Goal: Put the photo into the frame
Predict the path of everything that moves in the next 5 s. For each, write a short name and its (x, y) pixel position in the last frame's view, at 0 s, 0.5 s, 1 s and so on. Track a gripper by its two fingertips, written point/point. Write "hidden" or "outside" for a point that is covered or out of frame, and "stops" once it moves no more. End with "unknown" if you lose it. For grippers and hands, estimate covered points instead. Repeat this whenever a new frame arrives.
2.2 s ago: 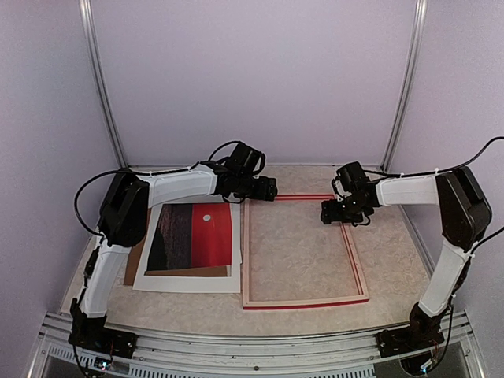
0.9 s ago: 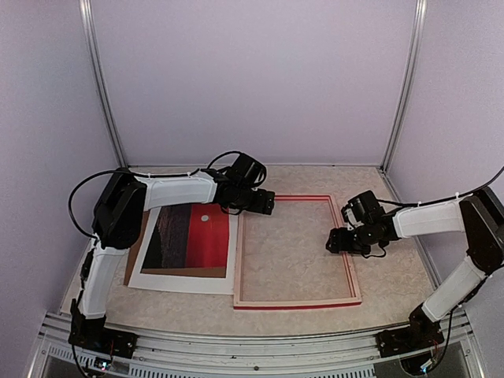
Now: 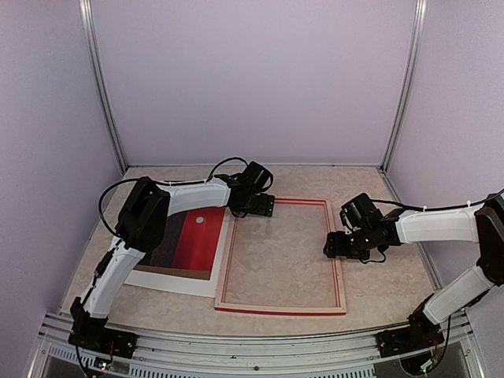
red-edged wooden picture frame: (281, 251) (281, 251) (281, 251) (282, 251) (299, 247) (310, 246) stops
robot's left gripper: (244, 206)/(269, 209) (242, 204)/(267, 207) (229, 182)/(256, 183) (204, 182)/(232, 181) (182, 197)/(209, 197) (145, 212)/(172, 208) (133, 216)/(157, 208) (136, 222)/(157, 217) (137, 227)/(155, 224) (139, 229)/(154, 225) (143, 229)/(155, 225)
robot's right gripper: (324, 250)/(347, 253) (325, 250)/(348, 252) (323, 242)/(344, 243) (330, 240)/(340, 241) (347, 233)/(356, 234) (340, 205)/(361, 205) (237, 219)/(258, 216) (214, 243)/(234, 240) (213, 242)/(230, 242) (212, 240)/(227, 242) (220, 237)/(232, 239)

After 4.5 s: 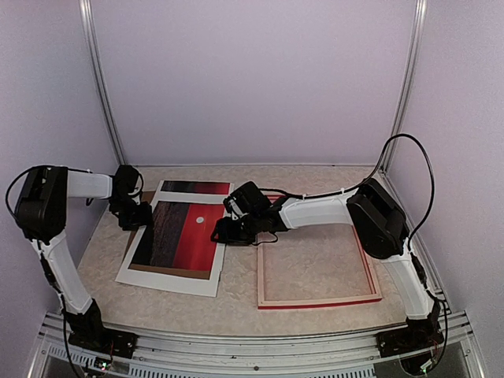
white mat border: (181, 241) (185, 236) (189, 231) (190, 230) (187, 243) (187, 243) (187, 243) (187, 243) (189, 243) stops
red sunset photo: (184, 224) (186, 223) (189, 222) (190, 222) (190, 222) (190, 222) (190, 222) (190, 222) (191, 221) stops
robot's left gripper: (139, 229)/(154, 225) (143, 229)/(155, 225) (149, 223)/(157, 220) (150, 220)/(157, 219) (147, 220)/(154, 219) (148, 224)/(162, 222) (142, 242)/(164, 238) (128, 260)/(154, 249) (133, 270)/(153, 260) (139, 271)/(157, 262) (140, 272)/(158, 263)
robot's right gripper: (212, 240)/(227, 242) (220, 237)/(232, 239) (225, 236)/(233, 238) (226, 236)/(235, 237) (228, 237)/(235, 237) (235, 237)/(235, 237) (234, 242)/(246, 243) (230, 259)/(244, 258) (229, 261)/(242, 261) (234, 265)/(243, 266) (238, 265)/(243, 266)

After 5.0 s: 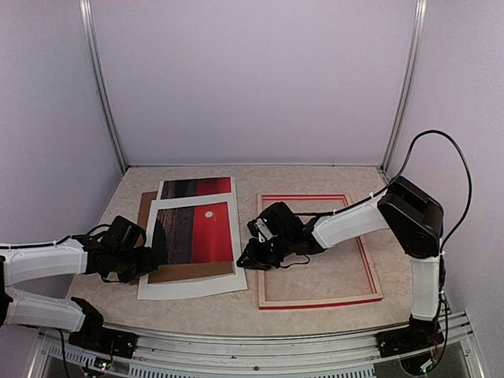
white mat border: (192, 242) (194, 239) (196, 236) (196, 237) (194, 244) (194, 244) (195, 244) (197, 242) (199, 238) (202, 232) (198, 235)
robot's left gripper: (140, 272)/(158, 263) (142, 271)/(159, 263) (145, 266)/(157, 259) (154, 264)/(157, 263) (145, 265)/(161, 260) (136, 271)/(160, 263) (138, 271)/(158, 262) (144, 269)/(156, 264) (151, 264)/(159, 260) stops
robot's right gripper: (238, 265)/(243, 266) (237, 267)/(242, 268) (239, 262)/(243, 263) (243, 258)/(247, 259) (240, 252)/(251, 254) (233, 272)/(248, 271) (241, 269)/(258, 268) (236, 269)/(252, 269) (235, 269)/(250, 268) (237, 268)/(251, 268) (244, 266)/(250, 266)

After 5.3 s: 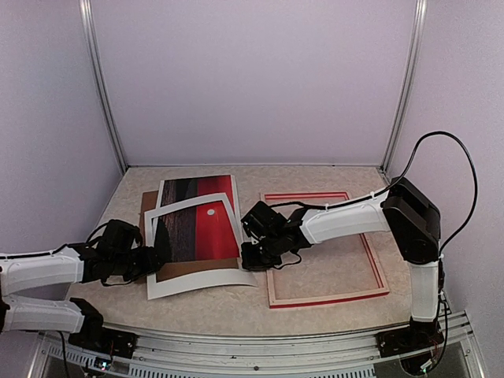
white mat border: (194, 238) (195, 236) (194, 234) (193, 231) (193, 227) (189, 205) (258, 158) (297, 206) (303, 232) (309, 242) (314, 246)
robot's left gripper: (150, 268)/(163, 261) (156, 268)/(167, 262) (156, 251)/(163, 244) (155, 243)/(158, 240) (156, 228)/(156, 228) (161, 183)/(161, 183) (234, 135)/(234, 135) (280, 187)/(280, 187) (275, 231)/(275, 231) (278, 238)/(278, 238) (279, 247)/(279, 247)
robot's right gripper: (245, 266)/(250, 265) (244, 265)/(249, 265) (244, 265)/(249, 265) (244, 265)/(249, 265) (238, 263)/(253, 263) (258, 219)/(279, 221) (333, 189)/(353, 193) (376, 177)/(396, 182) (372, 187)/(392, 190) (365, 221)/(384, 223) (361, 242)/(377, 244)

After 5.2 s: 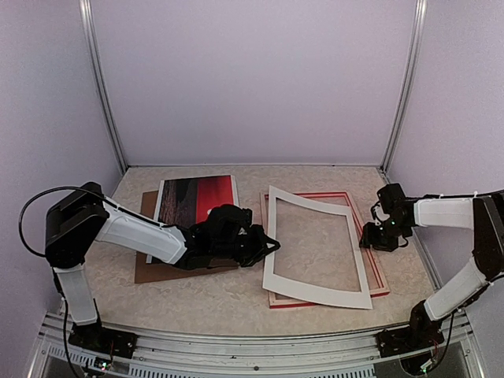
red-edged wooden picture frame: (317, 244) (312, 244) (310, 244) stops
white mat border: (314, 247) (305, 239) (307, 240) (309, 242) (311, 243) (311, 244) stops
robot's left gripper: (278, 246)/(278, 246) (271, 237)/(271, 237) (272, 235)/(272, 235) (281, 238)/(281, 238) (281, 237)/(281, 237) (283, 238)/(283, 238) (283, 239)/(283, 239) (280, 242)/(284, 241) (271, 244)/(284, 240) (261, 244)/(284, 239) (244, 232)/(272, 229)
robot's right gripper: (360, 245)/(375, 247) (359, 251)/(369, 253) (351, 252)/(365, 256) (353, 248)/(369, 252) (354, 245)/(370, 249) (354, 246)/(370, 249) (354, 246)/(370, 249) (354, 247)/(370, 250) (355, 246)/(371, 248) (356, 242)/(374, 245) (350, 240)/(368, 242)

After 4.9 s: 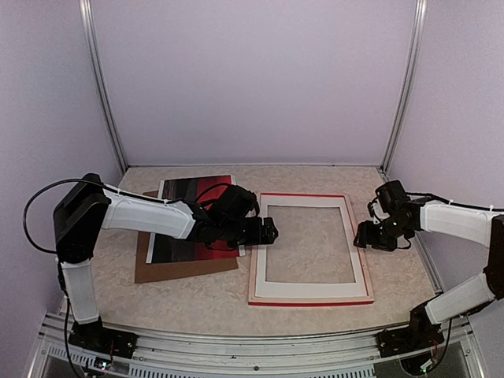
robot's left gripper: (250, 238)/(277, 234) (212, 217)/(242, 214) (165, 202)/(194, 193) (165, 210)/(193, 202) (160, 209)/(188, 201) (154, 208)/(181, 199) (153, 208)/(180, 199) (154, 209)/(181, 200) (154, 211)/(181, 202) (150, 210)/(177, 200) (139, 213)/(162, 199)
robot's right gripper: (354, 243)/(372, 245) (304, 231)/(320, 230) (250, 254)/(260, 251) (249, 264)/(259, 260) (247, 268)/(259, 264) (249, 272)/(265, 268) (267, 269)/(284, 265) (298, 293)/(316, 289) (297, 294)/(315, 291) (292, 270)/(311, 267) (245, 226)/(266, 222)

